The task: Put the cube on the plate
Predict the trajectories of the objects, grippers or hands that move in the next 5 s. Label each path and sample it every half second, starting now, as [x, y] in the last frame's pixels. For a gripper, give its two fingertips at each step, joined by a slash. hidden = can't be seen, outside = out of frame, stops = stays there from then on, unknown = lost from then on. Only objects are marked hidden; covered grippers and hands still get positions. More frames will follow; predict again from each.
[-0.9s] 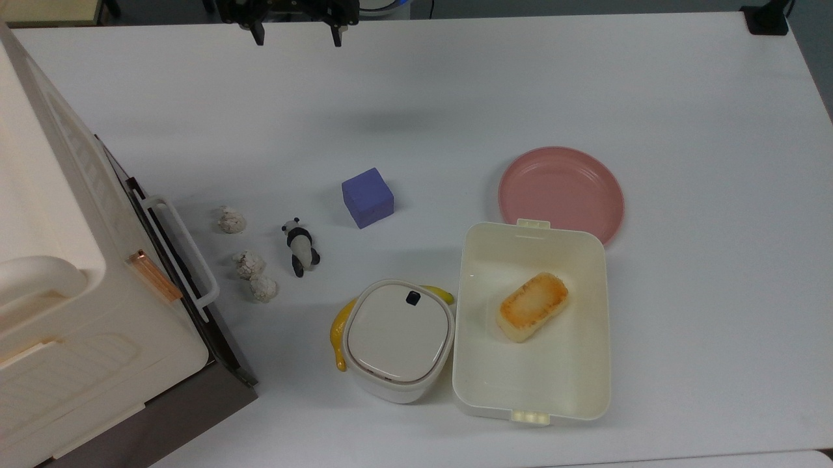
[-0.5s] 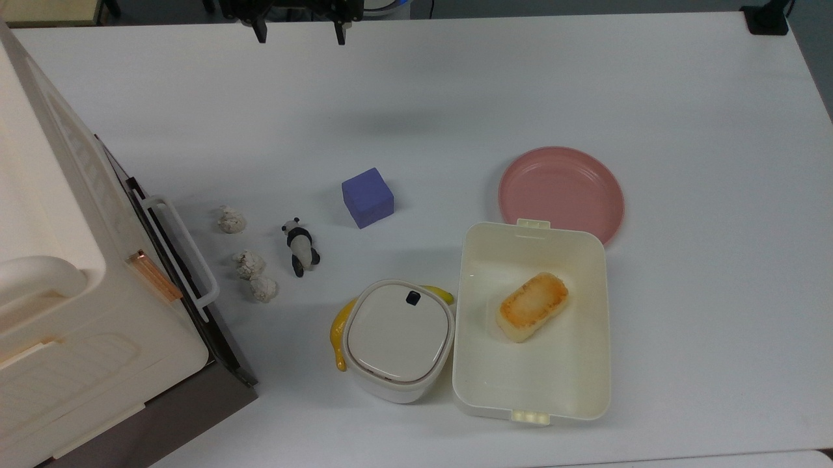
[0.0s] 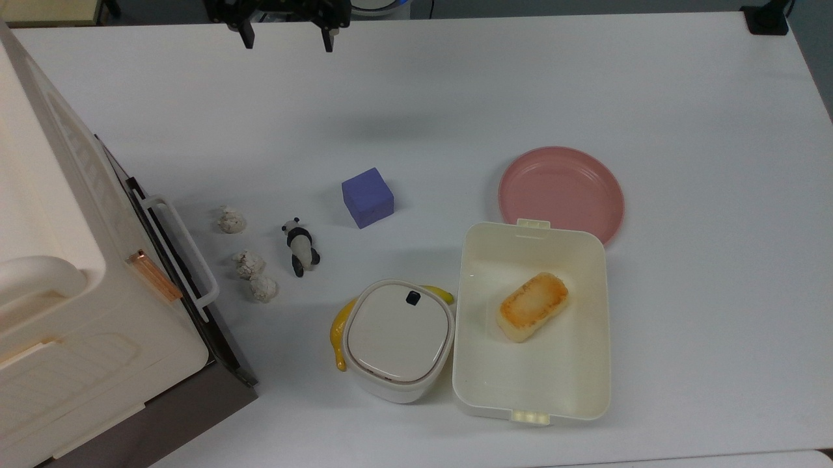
purple cube: [368, 198] [368, 198] [368, 198] [368, 198] [383, 191] [450, 178] [531, 193] [573, 203] stops
gripper: [255, 45]/[327, 48] [294, 102]/[361, 102] [322, 170]/[382, 160] [342, 205]/[397, 193] [353, 207]/[385, 201] [444, 181]/[478, 181] [545, 171]/[586, 177] [530, 166]/[590, 177] [394, 118]/[460, 123] [282, 94]/[351, 98] [265, 88]/[335, 94]

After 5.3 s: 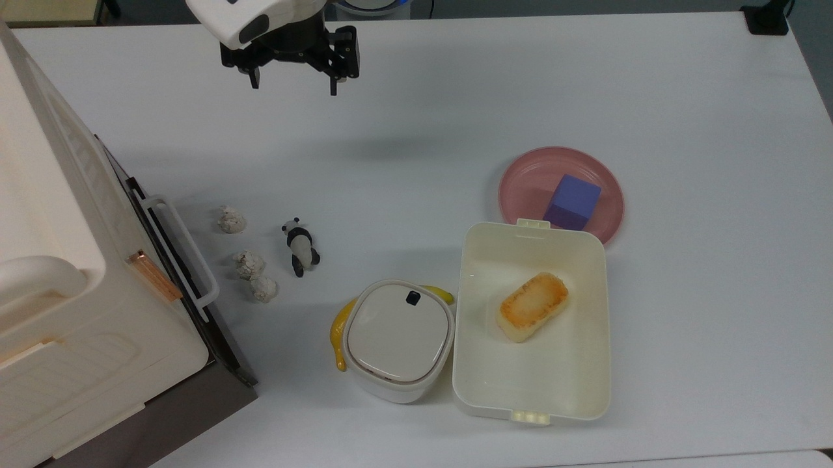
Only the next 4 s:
gripper: [261, 84]/[331, 91] [260, 84]/[330, 91] [258, 84]/[328, 91] [248, 81]/[318, 89] [228, 69]/[299, 79] stops

